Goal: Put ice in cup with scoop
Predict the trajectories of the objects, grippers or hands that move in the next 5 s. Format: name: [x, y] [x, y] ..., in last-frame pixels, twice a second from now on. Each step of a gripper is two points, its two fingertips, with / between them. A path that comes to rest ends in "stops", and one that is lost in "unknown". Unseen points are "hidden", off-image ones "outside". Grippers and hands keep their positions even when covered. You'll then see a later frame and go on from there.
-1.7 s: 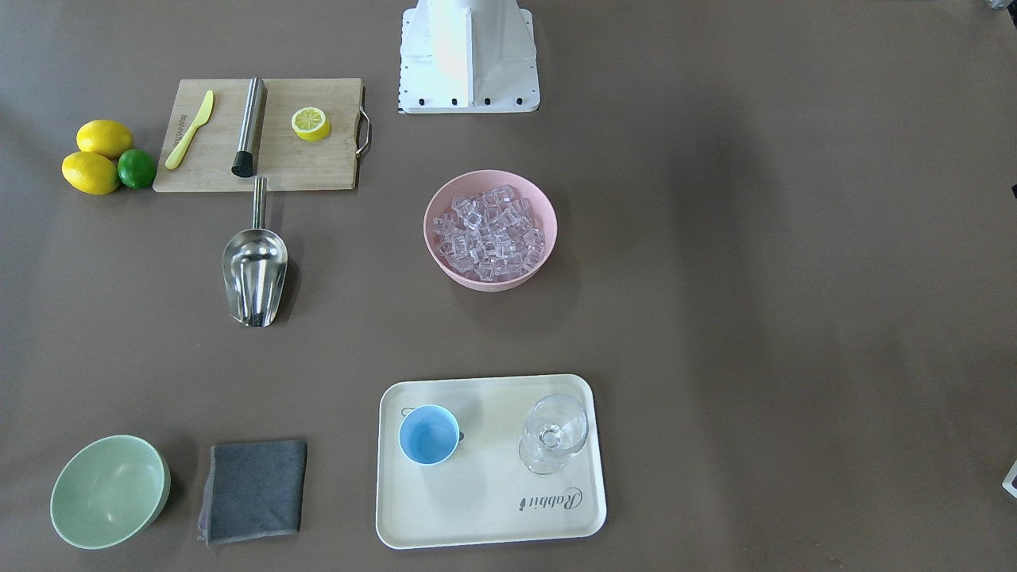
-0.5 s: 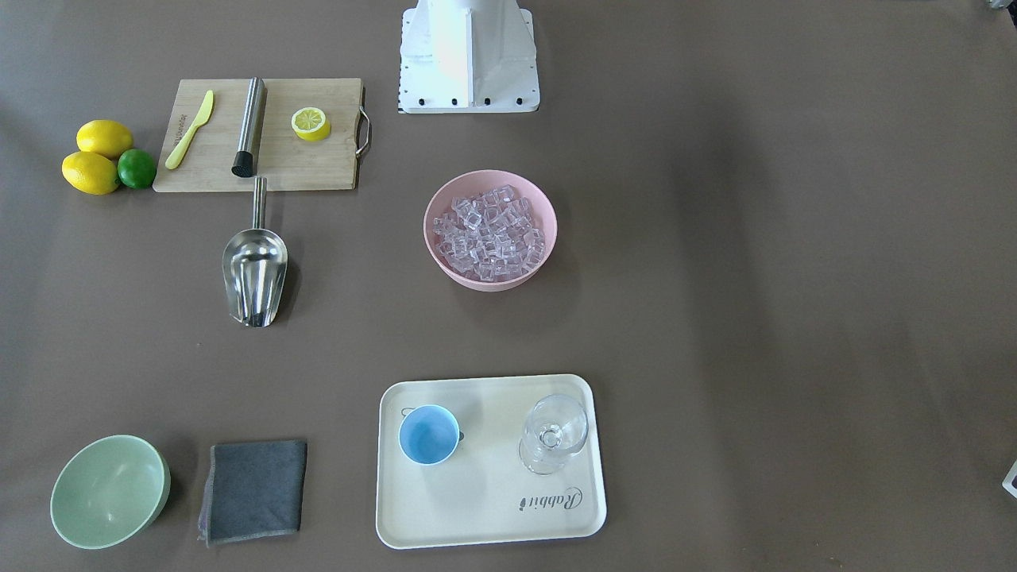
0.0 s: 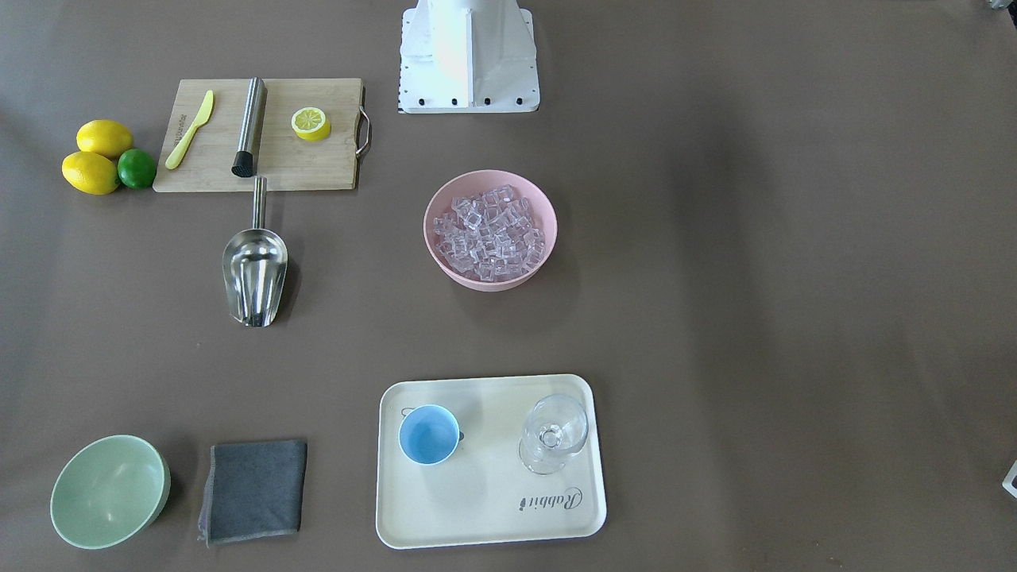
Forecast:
robot's left gripper: outside outside outside/[999, 196] [963, 253]/[904, 219] [858, 292]/[812, 244] [772, 281]/[743, 230] [683, 273]/[666, 225] [630, 274]/[619, 226] [595, 281]/[587, 234] [574, 281]/[566, 234] [562, 274]/[556, 228]
robot's right gripper: outside outside outside [48, 203]/outside [194, 192]/[133, 197] [263, 180]/[206, 182] [280, 192]/[225, 195] [284, 199]/[235, 201] [282, 200]/[244, 202] stops

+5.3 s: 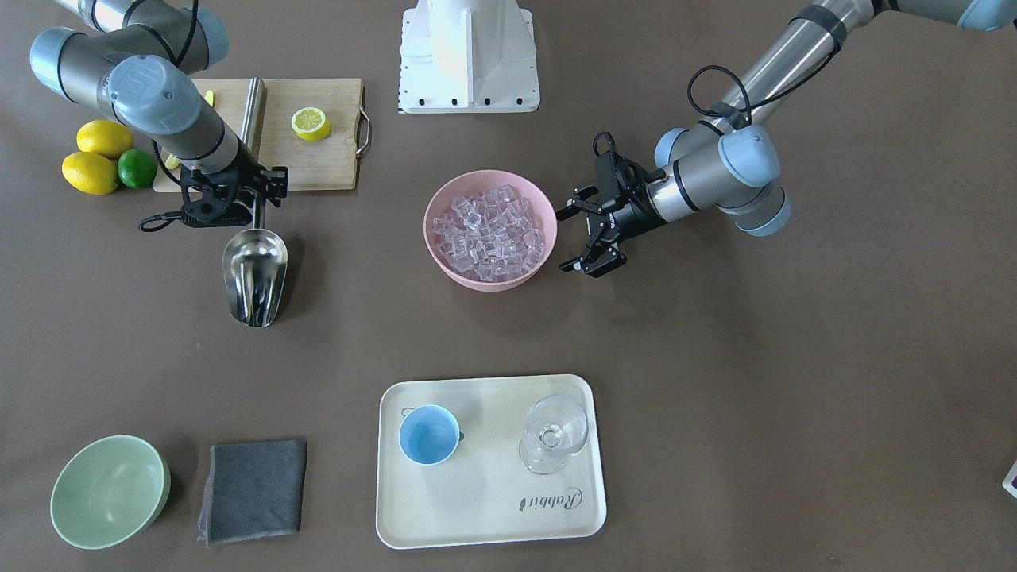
metal scoop: [256, 262] [251, 262] [247, 261] [230, 268] [204, 280] [237, 258] [279, 227] [304, 198] [337, 161] [359, 146] [386, 149]
robot's right gripper: [280, 201]/[253, 203] [274, 203]/[262, 204] [274, 197]/[262, 198] [227, 211]/[214, 215] [185, 230]/[171, 237] [205, 214]/[192, 222] [238, 175]/[226, 184] [253, 154]/[242, 164] [276, 123]/[266, 133] [277, 79]/[267, 89] [304, 67]/[293, 76]

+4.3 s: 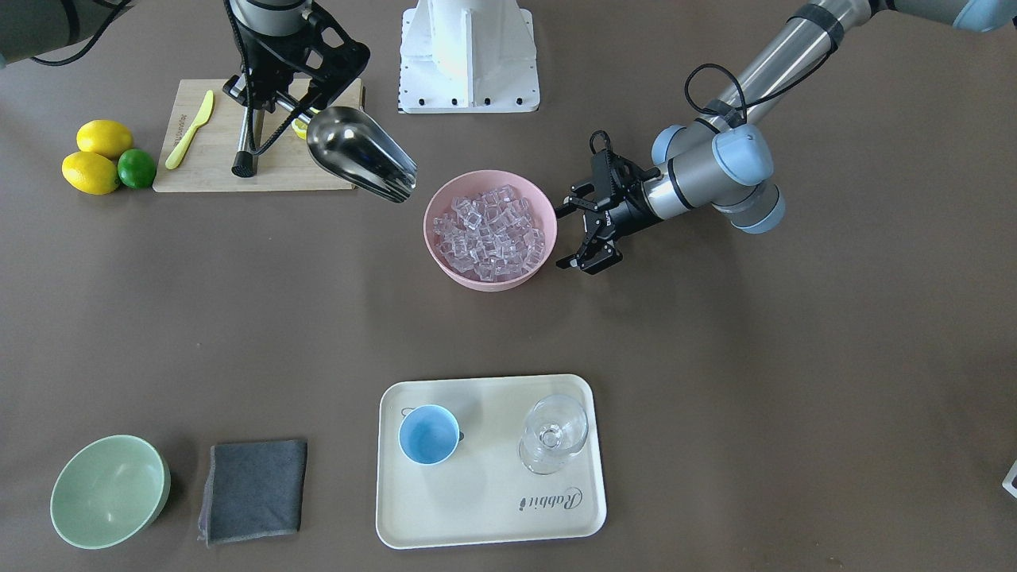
metal scoop: [346, 145] [373, 147] [400, 150] [426, 153] [427, 156] [427, 159] [426, 160] [431, 167] [435, 175] [441, 182] [446, 189]
robot's right gripper: [279, 97]/[269, 106] [285, 66]/[275, 75] [334, 79]/[323, 88] [367, 83]/[357, 93] [380, 85]/[370, 95] [371, 91]/[362, 100] [371, 92]/[362, 101] [378, 104]/[369, 113] [383, 114]/[374, 124] [392, 124]/[384, 133] [395, 140]/[387, 150]

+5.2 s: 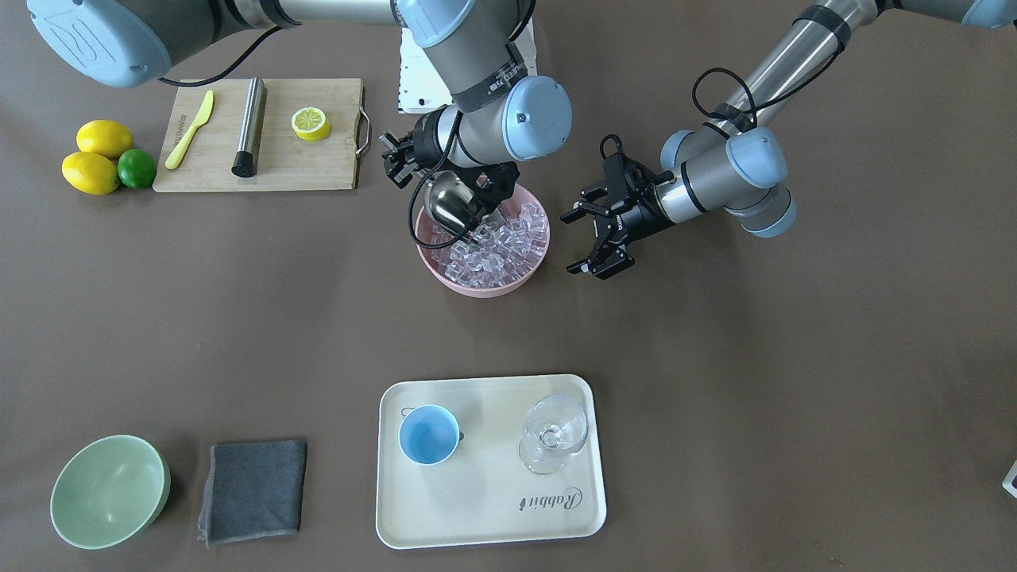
cluster of clear ice cubes: [486, 234] [490, 230] [493, 227] [498, 225] [505, 224] [508, 218] [509, 211] [510, 203] [507, 194] [505, 184] [485, 186]
clear ice cube: [537, 235] [536, 232] [534, 229] [543, 235] [557, 249] [558, 261] [553, 272] [548, 283] stops
clear ice cube: [531, 222] [531, 220] [531, 217] [534, 219] [539, 224] [545, 229] [551, 234] stops
robot's right gripper: [396, 148]/[388, 158] [394, 155]/[386, 165] [385, 156]/[378, 166] [387, 163]/[381, 174] [390, 173]/[385, 183] [393, 184]/[389, 194] stops

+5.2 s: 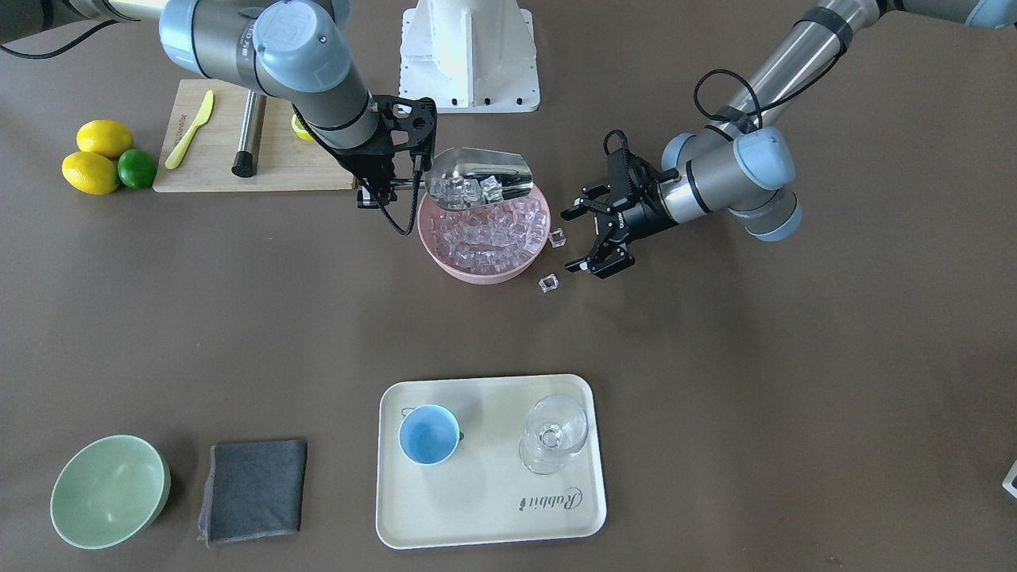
metal scoop: [461, 180] [433, 200] [407, 223] [396, 264] [384, 305] [384, 325] [387, 337] [391, 343] [395, 339] [399, 334] [399, 331]
cluster of clear ice cubes: [474, 189] [444, 210] [416, 234] [404, 277] [393, 319] [393, 343] [398, 360] [406, 381] [420, 408] [434, 436] [435, 441]
robot's left gripper: [567, 274]/[561, 228] [567, 272]/[562, 226] [596, 281]/[586, 233] [704, 291]/[684, 241] [843, 298]/[803, 251] [913, 289]/[864, 250] [1010, 280]/[948, 254] outside outside stops
robot's right gripper: [393, 185]/[392, 198] [373, 189]/[371, 202] [346, 188]/[340, 200] [343, 187]/[333, 198] [344, 221]/[331, 230] [348, 248]/[334, 255] [352, 256]/[338, 263] [361, 246]/[346, 252] stops

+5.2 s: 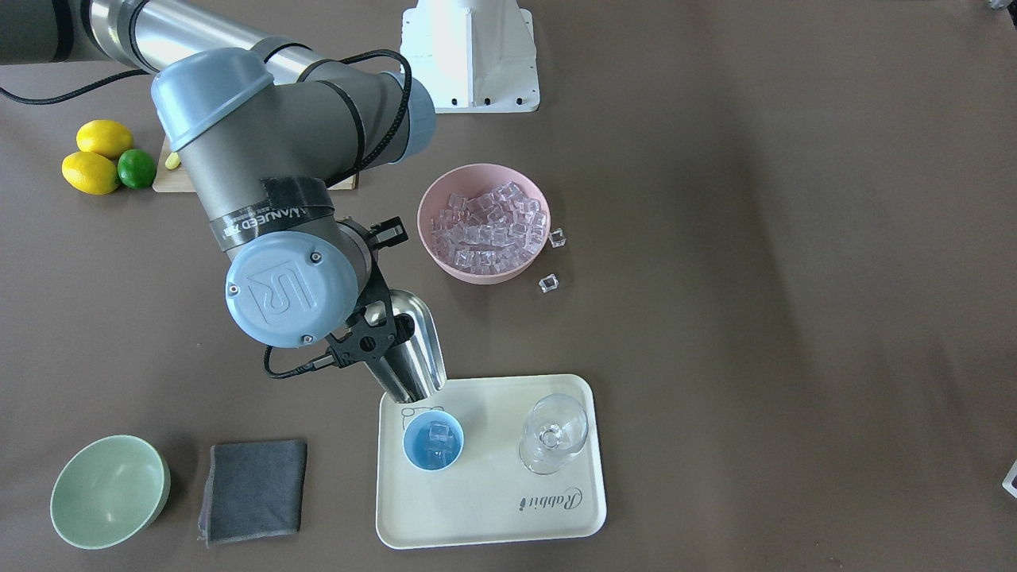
metal scoop: [399, 331] [314, 279] [239, 235] [235, 246] [231, 258] [228, 267] [231, 270] [235, 273] stops
robot's right gripper: [365, 238]/[351, 244] [308, 202]/[295, 209] [229, 149]/[213, 153] [193, 174]/[178, 175] [237, 192]/[224, 193] [247, 207]/[234, 208] [252, 216]/[240, 216] [255, 215]/[242, 216] [271, 210]/[229, 213] [263, 209]/[208, 213] [184, 215]/[122, 227]

